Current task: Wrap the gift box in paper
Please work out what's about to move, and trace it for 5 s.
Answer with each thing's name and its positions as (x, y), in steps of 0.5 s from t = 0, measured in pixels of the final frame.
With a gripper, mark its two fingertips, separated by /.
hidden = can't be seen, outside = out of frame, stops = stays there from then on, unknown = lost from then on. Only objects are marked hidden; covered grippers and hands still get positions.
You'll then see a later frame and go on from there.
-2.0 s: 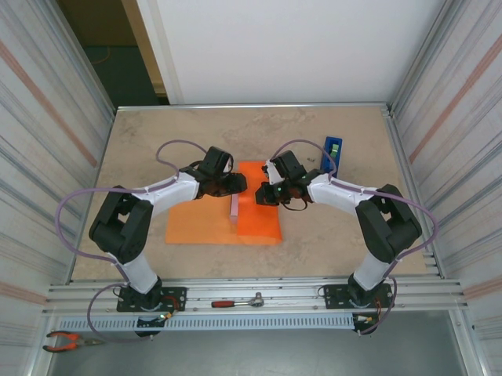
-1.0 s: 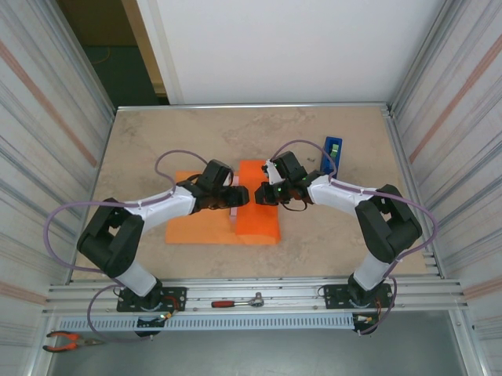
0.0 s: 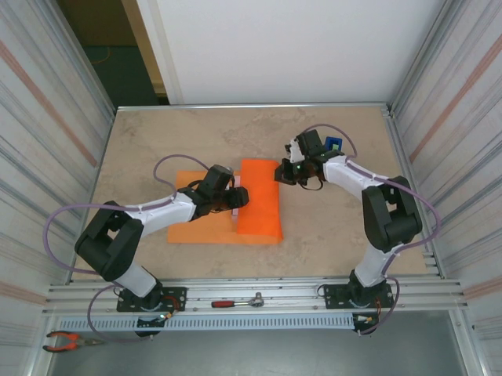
orange wrapping paper: (226, 204) (226, 204) (226, 204) (226, 204) (226, 204) (229, 203) (235, 202) (235, 199) (234, 199) (228, 202) (227, 201)
robot's left gripper: (233, 200)/(245, 197) (233, 200)/(245, 197) (232, 199)/(244, 197) (181, 201)/(194, 193) (169, 223)/(183, 212) (182, 212)/(197, 203) (186, 191)/(203, 185) (181, 181)/(198, 175) (186, 172)/(198, 165) (191, 170)/(201, 163) (180, 190)/(189, 183)
robot's right gripper: (274, 178)/(275, 178) (262, 181)/(263, 181) stops

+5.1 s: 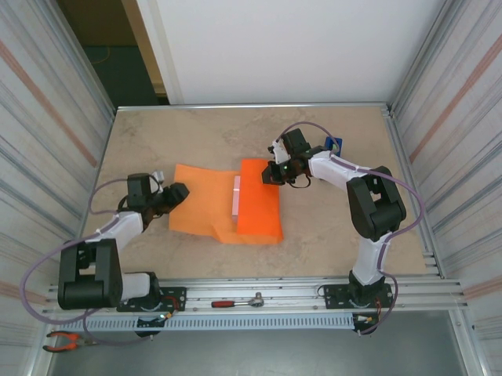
orange wrapping paper: (227, 201) (229, 201) (229, 201) (231, 201) (243, 200) (253, 199) (256, 201) (258, 203) stops
robot's left gripper: (180, 197)/(188, 190) (175, 198)/(182, 193) (178, 201)/(179, 200) (188, 192)/(188, 192) (217, 197)/(218, 197) (256, 194)/(256, 194) (272, 203)/(272, 203) (275, 201)/(276, 201) stops
robot's right gripper: (262, 181)/(263, 182) (262, 182)/(262, 182) (262, 182)/(262, 182) (262, 182)/(262, 182) (262, 182)/(262, 182) (262, 182)/(262, 182) (262, 182)/(262, 182) (259, 182)/(259, 182) (259, 182)/(259, 182) (267, 169)/(272, 171) (266, 166)/(280, 171)

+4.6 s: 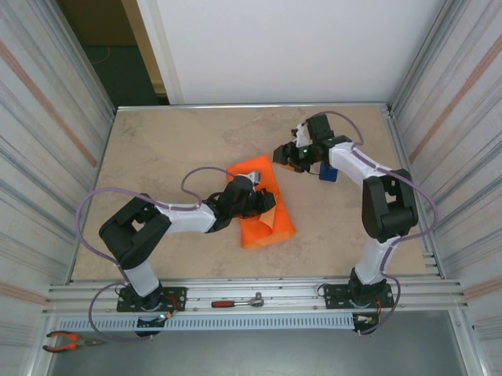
robot's left gripper: (275, 201)/(276, 201) (275, 201)/(276, 201) (276, 200)/(276, 200) (255, 178)/(264, 175) (222, 198)/(235, 193) (230, 201)/(243, 197) (230, 202)/(244, 199) (229, 199)/(243, 195) (229, 193)/(244, 189) (229, 199)/(244, 197) (230, 204)/(246, 202)
robot's right gripper: (272, 160)/(281, 165) (264, 171)/(278, 176) (268, 184)/(275, 186) (268, 184)/(274, 186) (267, 186)/(273, 189) stops

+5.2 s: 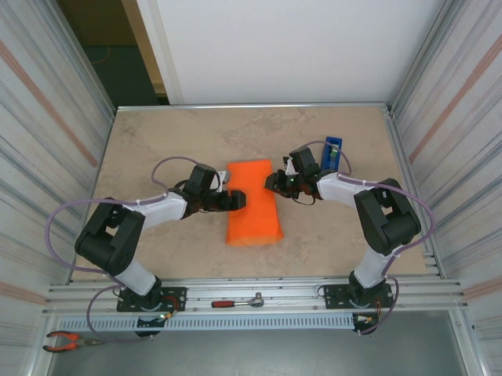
robot's right gripper: (266, 186)/(271, 189) (266, 185)/(273, 188) (287, 173)/(296, 181) (301, 168)/(308, 176) (342, 154)/(346, 162) (333, 157)/(336, 163) (334, 159)/(336, 163) (334, 161)/(334, 162) (332, 157)/(333, 157) (333, 162)/(333, 162) (331, 172)/(332, 172)

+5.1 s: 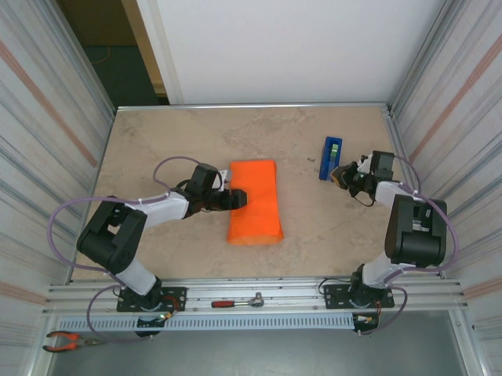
robot's right gripper: (331, 174)/(331, 174) (329, 177)/(329, 178) (322, 183)/(322, 183) (317, 181)/(317, 182) (288, 177)/(288, 177) (270, 175)/(271, 176) (281, 187)/(281, 188) (280, 188)/(280, 189) (279, 189)/(280, 189) (278, 176)/(279, 176) (274, 179)/(275, 179)

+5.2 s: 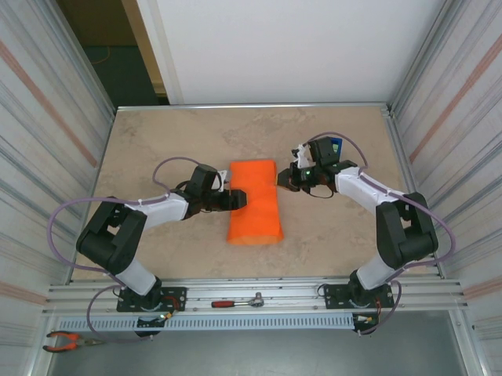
robot's right gripper: (275, 183)/(275, 183) (279, 191)/(280, 191) (279, 188)/(279, 188) (279, 188)/(281, 188) (279, 188)/(280, 188) (279, 188)/(280, 188) (281, 192)/(281, 192) (279, 193)/(279, 193) (277, 193)/(281, 195) (280, 201)/(282, 202) (288, 198)/(288, 198)

